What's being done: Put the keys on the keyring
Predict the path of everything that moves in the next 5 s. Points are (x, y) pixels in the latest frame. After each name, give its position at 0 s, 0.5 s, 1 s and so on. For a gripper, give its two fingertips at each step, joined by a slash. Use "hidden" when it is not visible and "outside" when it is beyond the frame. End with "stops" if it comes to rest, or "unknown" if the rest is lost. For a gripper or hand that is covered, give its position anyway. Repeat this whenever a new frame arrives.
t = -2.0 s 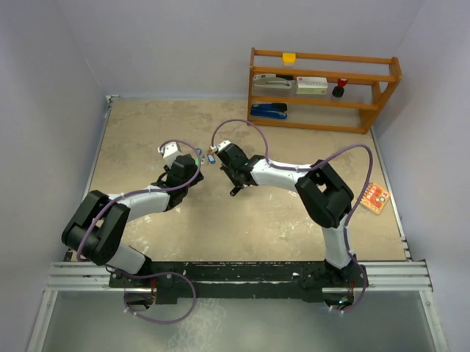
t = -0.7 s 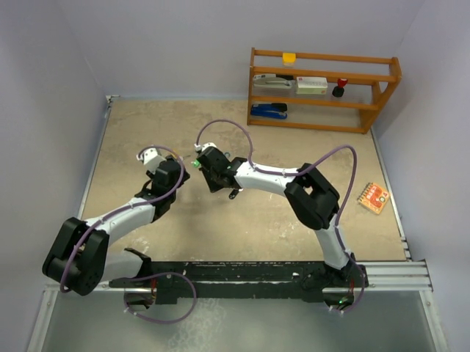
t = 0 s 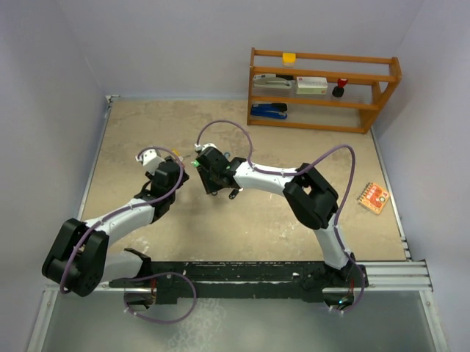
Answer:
robot's left gripper: (171, 176)/(182, 168) (177, 180)/(187, 173) (201, 184)/(212, 179) (207, 186)/(218, 181) (211, 188)/(221, 184) (213, 186)/(221, 183) (219, 183)/(223, 182) (217, 183)/(225, 182) (216, 184)/(224, 183) (219, 186)/(228, 186) (221, 186)/(224, 186)
robot's right gripper: (207, 189)/(215, 186) (220, 173)/(232, 169) (243, 169)/(256, 167) (255, 164)/(268, 162) (260, 164)/(272, 163) stops

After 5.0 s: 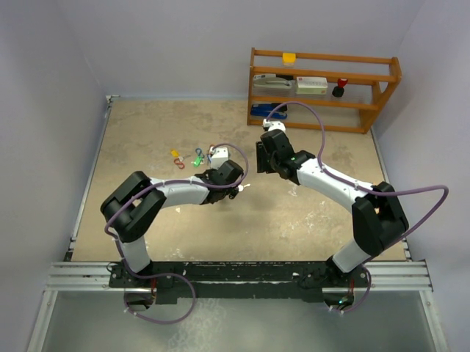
key with black tag: (239, 191) (239, 191) (239, 191) (238, 191) (237, 191) (238, 191) (240, 188) (235, 179) (233, 179) stops
black S-shaped keyring clip: hidden hidden hidden hidden hidden hidden hidden (213, 171) (219, 176) (222, 178) (223, 179)
robot's left gripper: (222, 186)/(224, 186) (221, 185)/(222, 185) (215, 179)/(216, 179) (196, 173)/(197, 173) (188, 175)/(189, 174) (188, 176)/(189, 175) (193, 175)/(194, 174) (211, 173)/(211, 173) (221, 176)/(222, 175) (227, 175)/(228, 175) (228, 178)/(229, 178)
robot's right gripper: (260, 164)/(272, 163) (260, 165)/(272, 163) (247, 180)/(256, 176) (233, 187)/(241, 183) (233, 189)/(239, 185) (235, 188)/(237, 186) (239, 179)/(239, 179) (233, 171)/(233, 171) (231, 174)/(231, 174) (228, 181)/(228, 181) (229, 179)/(229, 179)

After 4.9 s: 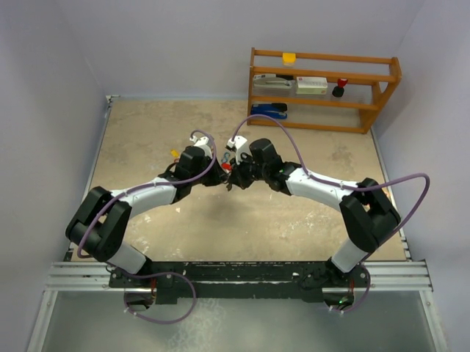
key with black tag: (231, 183) (232, 182) (232, 182) (233, 182) (233, 183) (233, 183) (234, 182) (234, 182) (231, 177) (228, 171) (222, 167)
black S-shaped keyring clip: (223, 179) (223, 181) (222, 181) (222, 182) (222, 183) (222, 183) (222, 183) (223, 184) (224, 178) (224, 171) (221, 166)
robot's left gripper: (228, 177)/(229, 177) (227, 179)/(228, 179) (227, 179)/(228, 179) (227, 179)/(227, 179) (227, 181)/(228, 181) (227, 182)/(228, 182) (227, 182)/(228, 182) (227, 183)/(228, 183) (230, 183)/(231, 182) (231, 172)/(232, 172) (223, 164)/(224, 163)
robot's right gripper: (229, 180)/(229, 180) (230, 179)/(230, 179) (230, 179)/(230, 179) (231, 179)/(231, 179) (231, 179)/(231, 179) (232, 179)/(232, 179) (232, 179)/(232, 179) (234, 177)/(234, 177) (238, 173)/(241, 171) (252, 162)/(265, 158) (254, 162)/(268, 159)

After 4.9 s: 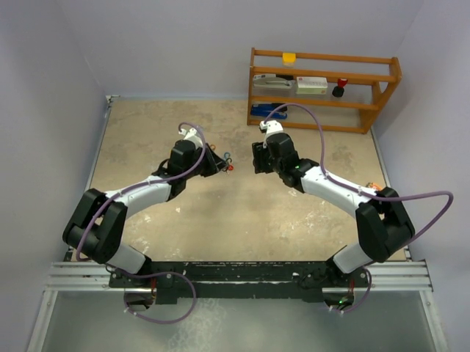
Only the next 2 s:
key with black tag: (225, 167) (210, 168) (201, 169) stops
black S-shaped keyring clip: (225, 166) (210, 169) (201, 170) (209, 172) (213, 173)
robot's left gripper: (226, 164)/(228, 164) (212, 166)/(214, 165) (200, 169)/(204, 167) (195, 171)/(200, 167) (180, 164)/(193, 155)
robot's right gripper: (254, 162)/(268, 159) (254, 162)/(268, 159) (254, 162)/(268, 159) (254, 162)/(268, 159) (268, 157)/(293, 158)

